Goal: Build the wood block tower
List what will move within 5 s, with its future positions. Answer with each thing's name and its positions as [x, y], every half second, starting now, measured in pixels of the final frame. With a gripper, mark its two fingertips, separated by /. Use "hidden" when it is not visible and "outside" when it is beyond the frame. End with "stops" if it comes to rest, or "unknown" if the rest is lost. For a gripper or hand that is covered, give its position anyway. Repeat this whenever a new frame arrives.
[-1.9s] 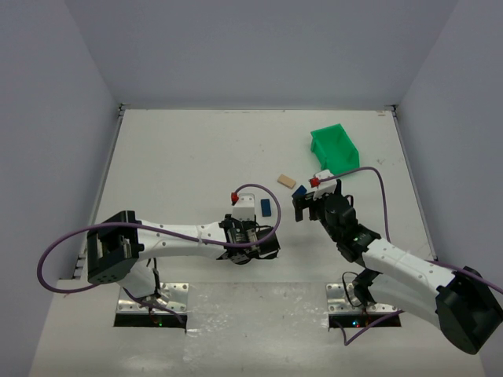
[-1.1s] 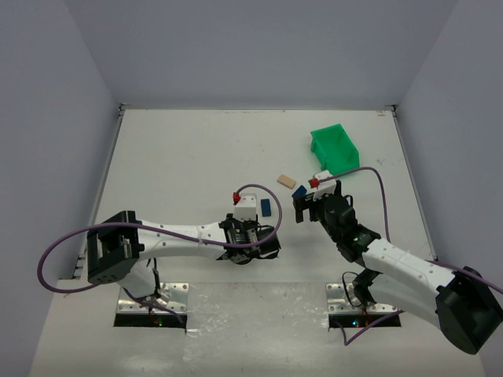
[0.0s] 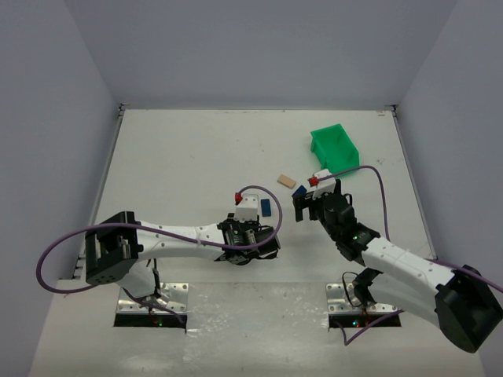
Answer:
flat blue rectangular block: [266, 207] [266, 207] [266, 207] [266, 207] [266, 207] hidden [268, 203] [268, 207] [268, 210] [263, 225] [261, 233]
robot's left gripper: [240, 233]/[248, 234] [239, 233]/[248, 234] [229, 225]/[257, 229] [217, 181]/[246, 177] [196, 178]/[222, 169] [203, 178]/[228, 172] [235, 183]/[255, 186] [256, 197]/[266, 201] [266, 202]/[268, 203] [261, 208]/[263, 208] [255, 227]/[257, 227]
robot's right gripper: [293, 200]/[319, 193] [293, 200]/[319, 193] [292, 201]/[317, 193] [277, 197]/[301, 189] [258, 205]/[280, 199] [264, 208]/[269, 206] [266, 209]/[271, 205] [265, 212]/[269, 206] [266, 212]/[270, 206] [269, 217]/[287, 197] [296, 201]/[322, 193]

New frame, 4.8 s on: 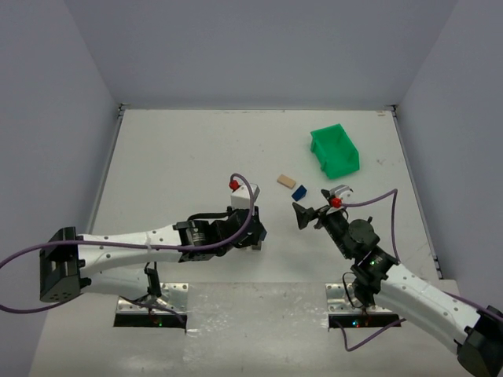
robot's right gripper: [293, 203]/[318, 192] [300, 202]/[326, 196] [302, 201]/[329, 195] stops

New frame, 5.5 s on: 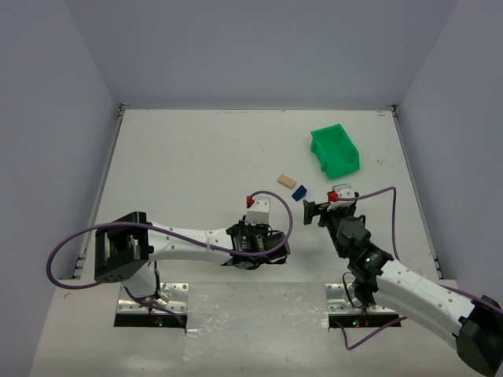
robot's left gripper: [255, 234]/[259, 234] [253, 234]/[259, 235] [253, 235]/[260, 236] [255, 237]/[261, 238] [255, 238]/[262, 239] [252, 239]/[259, 240] [252, 237]/[260, 238] [250, 236]/[260, 237] [245, 228]/[272, 233] [252, 207]/[283, 211] [203, 215]/[231, 206]

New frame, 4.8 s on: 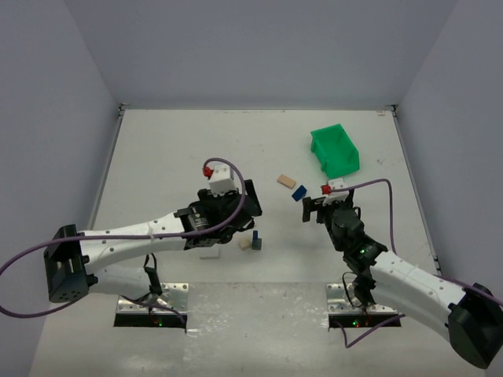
robot's left gripper: [225, 203]/[254, 199] [198, 237]/[225, 228] [210, 242]/[237, 238] [208, 245]/[235, 243] [210, 244]/[237, 241] [210, 243]/[237, 240] [211, 241]/[238, 238] [213, 240]/[239, 237] [203, 243]/[230, 238] [189, 252]/[215, 240] [187, 207]/[208, 192]
robot's right gripper: [303, 199]/[330, 194] [298, 201]/[324, 194] [297, 202]/[323, 195] [297, 203]/[323, 196] [297, 204]/[323, 197] [298, 204]/[324, 197] [298, 203]/[324, 197] [298, 203]/[324, 197] [298, 203]/[324, 197] [295, 205]/[321, 197] [246, 224]/[257, 196]

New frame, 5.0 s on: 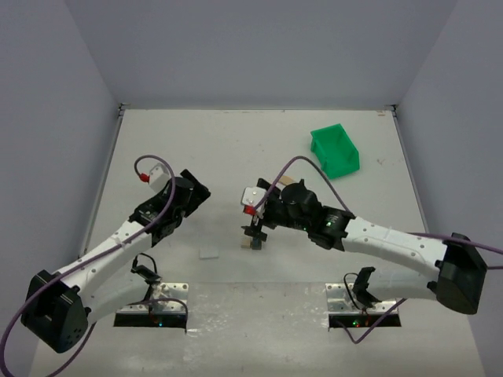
flat white block: [209, 252] hidden hidden hidden hidden [240, 205] [240, 206] [240, 209] [240, 216] [239, 223] [244, 235]
robot's left gripper: [185, 206]/[207, 190] [167, 207]/[186, 189] [165, 211]/[184, 192] [169, 207]/[189, 191] [211, 195]/[225, 196] [226, 202]/[232, 204] [235, 207]/[238, 208] [235, 203]/[236, 203] [235, 202]/[237, 202] [235, 214]/[237, 215] [239, 227]/[241, 228]
robot's right gripper: [242, 226]/[251, 197] [216, 268]/[212, 239] [210, 262]/[209, 247] [216, 254]/[216, 247] [232, 211]/[235, 204] [237, 210]/[240, 203] [237, 212]/[239, 205] [238, 213]/[240, 207] [238, 222]/[250, 196] [274, 204]/[298, 187] [294, 192]/[322, 185]

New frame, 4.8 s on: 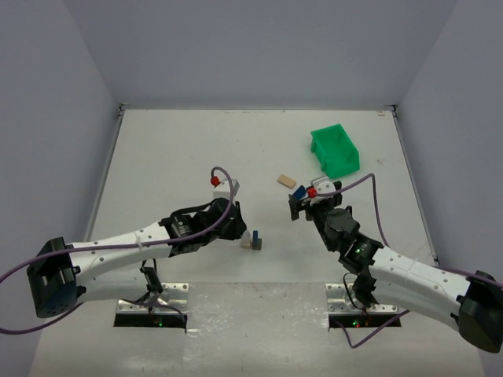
robot's right gripper: [289, 194]/[317, 185] [297, 191]/[325, 185] [299, 192]/[327, 186] [300, 191]/[329, 186] [301, 191]/[330, 186] stops

